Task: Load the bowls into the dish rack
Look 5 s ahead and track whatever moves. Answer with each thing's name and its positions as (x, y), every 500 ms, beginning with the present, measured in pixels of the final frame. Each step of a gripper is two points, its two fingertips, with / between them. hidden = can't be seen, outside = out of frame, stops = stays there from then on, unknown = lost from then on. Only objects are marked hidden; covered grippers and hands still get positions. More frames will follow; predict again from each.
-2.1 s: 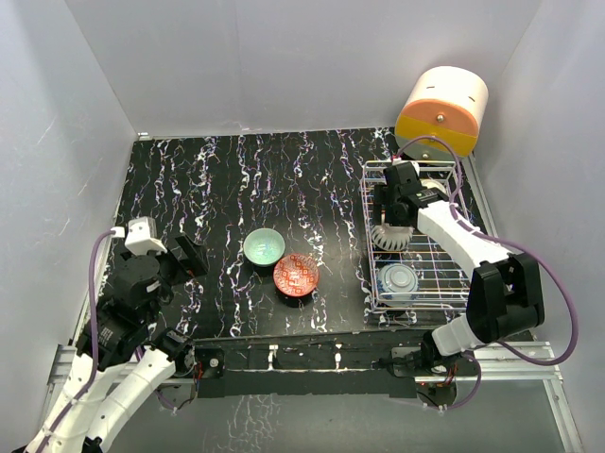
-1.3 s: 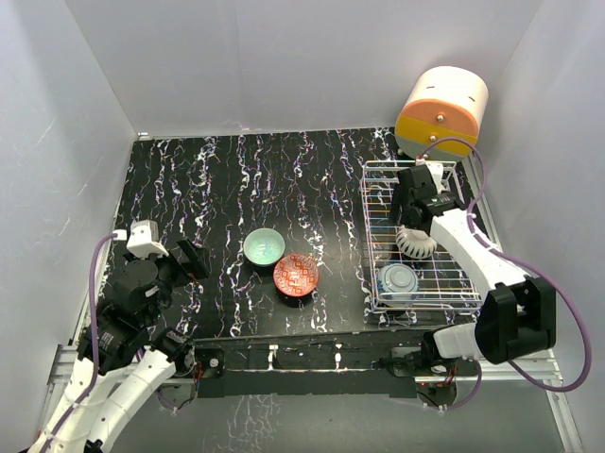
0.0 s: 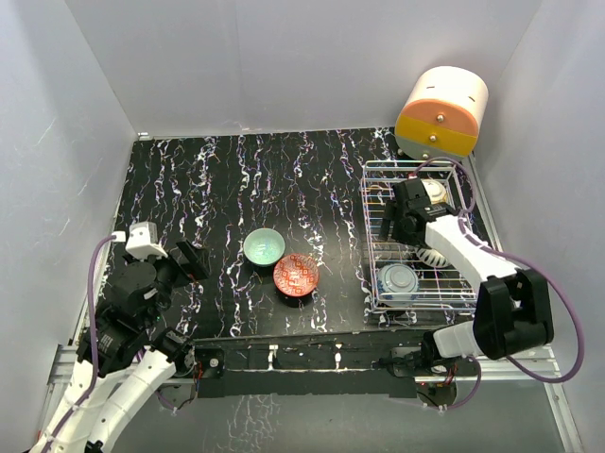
white bowl with dark stripes: (435, 249) (437, 249) (437, 250) (438, 257) (442, 278) (442, 280) (442, 280) hidden hidden hidden (442, 280)
blue zigzag bowl with red interior: (296, 276) (296, 276) (296, 276) (296, 276) (296, 276) (296, 276) (296, 276) (296, 276) (298, 273) (301, 267) (309, 243)
left gripper: (209, 272)/(182, 242) (204, 276)/(176, 245) (205, 275)/(176, 245) (206, 275)/(178, 245) (206, 276)/(178, 245) (207, 275)/(179, 245) (207, 271)/(180, 240) (195, 264)/(164, 234) (191, 265)/(158, 234) stops
right gripper: (383, 239)/(400, 242) (394, 233)/(411, 239) (404, 218)/(418, 226) (408, 221)/(422, 230) (410, 236)/(425, 245) (400, 232)/(415, 241) (342, 242)/(359, 244) (285, 298)/(298, 295) (282, 294)/(291, 295) (286, 286)/(291, 287) (296, 256)/(302, 260)

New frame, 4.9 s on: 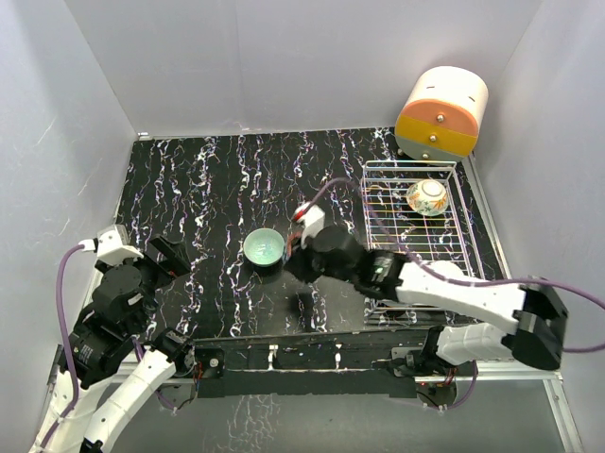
blue zigzag bowl with red interior: (300, 250) (368, 201) (382, 213) (388, 217) (400, 219) (398, 219) (391, 220) (389, 222) (391, 234) (403, 242) (404, 243)
left gripper: (189, 267)/(156, 236) (194, 264)/(162, 233) (192, 263)/(160, 233) (193, 263)/(162, 232) (195, 262)/(164, 231) (198, 259)/(168, 227) stops
right gripper: (286, 265)/(291, 268) (359, 197)/(370, 207) (380, 203)/(390, 211) (389, 205)/(398, 212) (401, 203)/(408, 212) (400, 204)/(408, 212) (395, 204)/(403, 212) (396, 202)/(403, 211) (401, 209)/(413, 230) (411, 211)/(427, 232) (395, 196)/(410, 209)

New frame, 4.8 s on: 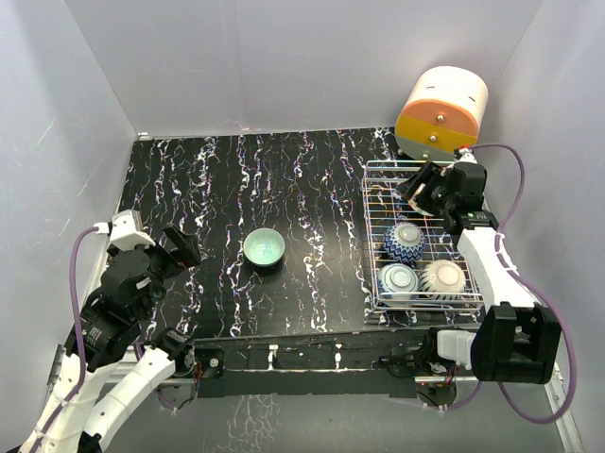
blue zigzag bowl with red interior: (404, 243) (404, 243) (404, 243) (428, 242) (439, 241) stops
mint green bowl: (264, 247) (264, 247) (264, 247) (264, 247) (264, 247) (264, 247) (264, 247) (264, 247) (266, 246) (278, 241) (331, 206)
left gripper: (199, 259)/(169, 226) (198, 262)/(167, 230) (197, 264)/(165, 233) (198, 265)/(167, 233) (198, 265)/(167, 233) (200, 262)/(171, 229) (180, 259)/(147, 228) (162, 273)/(122, 245) stops
right gripper: (398, 190)/(413, 205) (388, 208)/(404, 218) (379, 224)/(396, 232) (394, 229)/(410, 236) (402, 226)/(417, 233) (384, 216)/(400, 225) (286, 244)/(307, 240) (249, 267)/(265, 263) (249, 264)/(258, 263) (264, 252)/(271, 254) (324, 205)/(335, 211)

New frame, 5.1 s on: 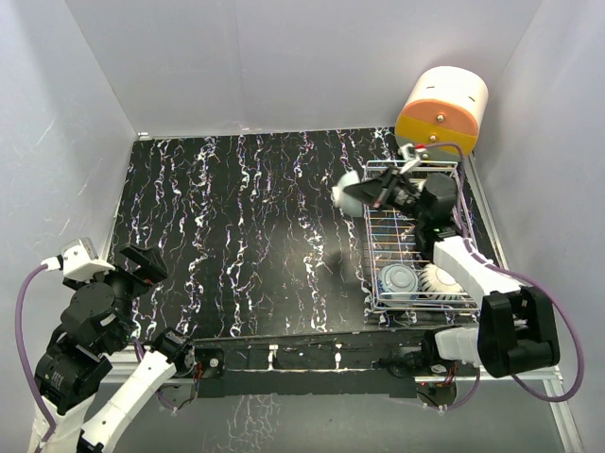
mint green bowl: (349, 193) (389, 200) (389, 212) (394, 212) (389, 212) (388, 211) (385, 209) (388, 206) (391, 206) (392, 210) (391, 215)
left gripper: (167, 274)/(128, 245) (169, 273)/(130, 244) (169, 273)/(130, 244) (170, 270)/(131, 242) (175, 265)/(138, 235) (177, 263)/(140, 232) (177, 263)/(140, 232) (178, 263)/(142, 232) (180, 263)/(144, 232) (182, 265)/(147, 233) (184, 265)/(149, 234)
right gripper: (344, 190)/(355, 197) (389, 191)/(400, 199) (389, 200)/(399, 208) (392, 198)/(401, 207) (389, 200)/(398, 208) (386, 197)/(396, 206) (388, 196)/(397, 204) (391, 197)/(399, 205) (393, 200)/(401, 208) (392, 206)/(402, 218) (391, 213)/(403, 229)

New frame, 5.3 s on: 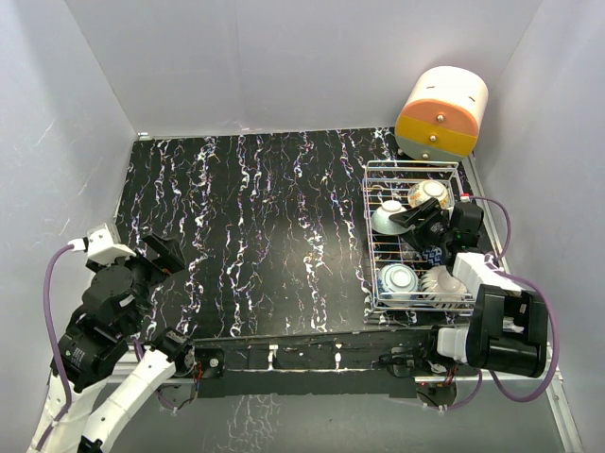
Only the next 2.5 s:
mint green bowl: (390, 218) (391, 217) (391, 220) (390, 229) stops
left gripper: (184, 265)/(149, 235) (183, 267)/(148, 237) (182, 267)/(147, 237) (182, 267)/(147, 237) (185, 265)/(151, 235) (196, 258)/(165, 225)
right gripper: (390, 217)/(404, 236) (392, 216)/(407, 235) (392, 215)/(408, 235) (392, 213)/(411, 235) (385, 205)/(406, 224) (326, 194)/(354, 203)

